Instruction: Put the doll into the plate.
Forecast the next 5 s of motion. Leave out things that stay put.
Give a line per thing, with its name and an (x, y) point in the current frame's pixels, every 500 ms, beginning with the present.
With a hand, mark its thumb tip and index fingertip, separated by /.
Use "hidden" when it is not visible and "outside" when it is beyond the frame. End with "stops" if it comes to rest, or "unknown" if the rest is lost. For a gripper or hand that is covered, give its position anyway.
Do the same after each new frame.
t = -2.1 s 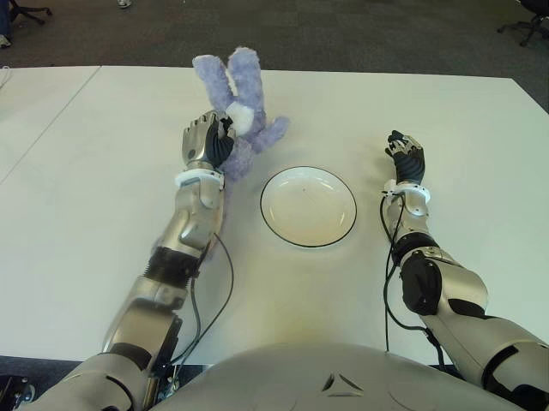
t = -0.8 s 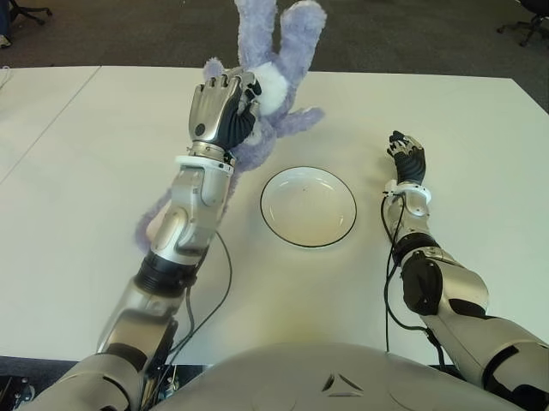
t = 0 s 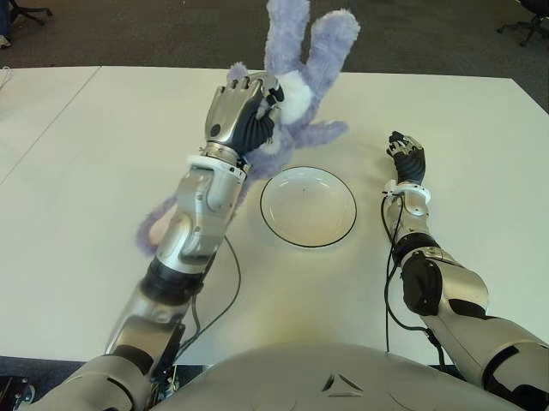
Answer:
purple plush rabbit doll: (262, 126) (284, 140) (294, 156) (300, 171) (304, 177) (302, 179) stops
left robot hand: (276, 110)/(280, 95) (293, 125)/(299, 110) (304, 141)/(309, 128) (309, 158)/(316, 146) (311, 166)/(319, 153) (307, 169)/(314, 156) (305, 169)/(311, 157) (304, 168)/(311, 156) (303, 168)/(309, 156) (301, 168)/(308, 155) (309, 173)/(306, 142)

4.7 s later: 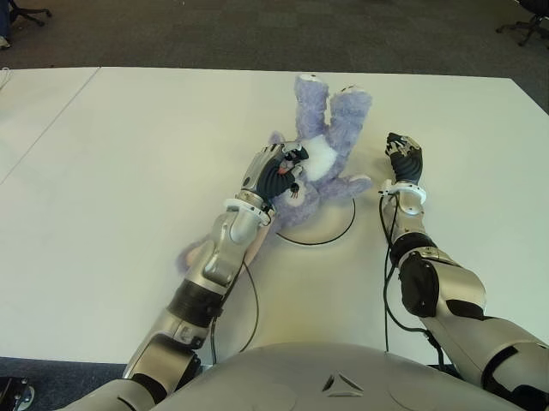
left robot hand: (300, 169)/(307, 155) (315, 176)/(305, 133) (319, 184)/(307, 137) (317, 186)/(308, 139) (311, 181)/(302, 134) (288, 152)/(275, 97) (265, 123)/(247, 59) (248, 104)/(227, 35) (228, 113)/(200, 55) (205, 134)/(175, 97) (180, 139)/(154, 122)
right robot hand: (386, 152)/(390, 138) (386, 152)/(389, 138) (384, 152)/(388, 138) (384, 152)/(387, 138) (383, 152)/(386, 138) (382, 151)/(384, 137) (380, 151)/(382, 137) stops

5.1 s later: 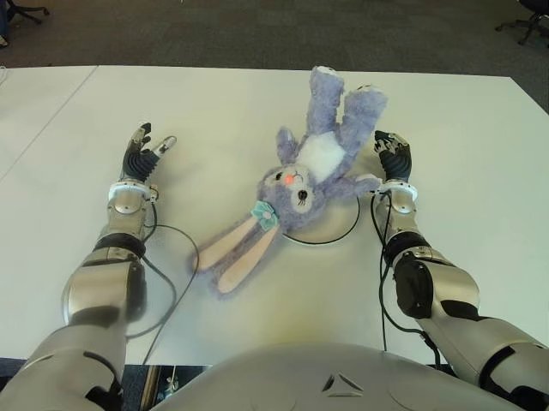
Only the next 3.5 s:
left robot hand: (175, 139)/(149, 126) (171, 126)/(154, 123) (199, 128)/(184, 123) (227, 131)/(213, 122) (250, 133)/(237, 122) (251, 133)/(238, 122) (252, 133)/(237, 122) (256, 136)/(237, 122)

